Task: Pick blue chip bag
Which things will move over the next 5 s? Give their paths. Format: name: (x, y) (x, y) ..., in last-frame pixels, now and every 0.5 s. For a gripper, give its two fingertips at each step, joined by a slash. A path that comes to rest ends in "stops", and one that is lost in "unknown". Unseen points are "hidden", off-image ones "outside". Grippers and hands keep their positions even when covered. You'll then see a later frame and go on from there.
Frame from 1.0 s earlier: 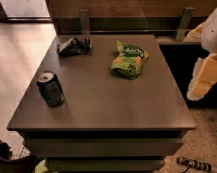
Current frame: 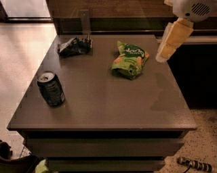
robot gripper: (160, 60)/(165, 2) (124, 41)/(133, 0) (94, 34)/(105, 0) (93, 35)/(103, 0) (89, 38)/(98, 5) (83, 43)/(92, 12) (78, 49)/(86, 21) (72, 55)/(81, 29) (67, 58)/(76, 35) (68, 53)/(72, 41) (67, 51)/(70, 44)

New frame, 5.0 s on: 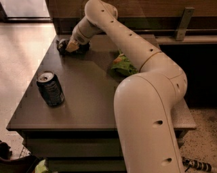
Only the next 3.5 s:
dark blue chip bag: (73, 47) (73, 46) (73, 46) (73, 46) (73, 46) (73, 46) (73, 46) (72, 42)
robot gripper: (67, 51)/(70, 44) (67, 50)/(70, 44) (67, 50)/(70, 44) (67, 50)/(70, 44) (67, 50)/(70, 44) (67, 50)/(70, 44) (67, 50)/(70, 44) (67, 44)/(69, 39)

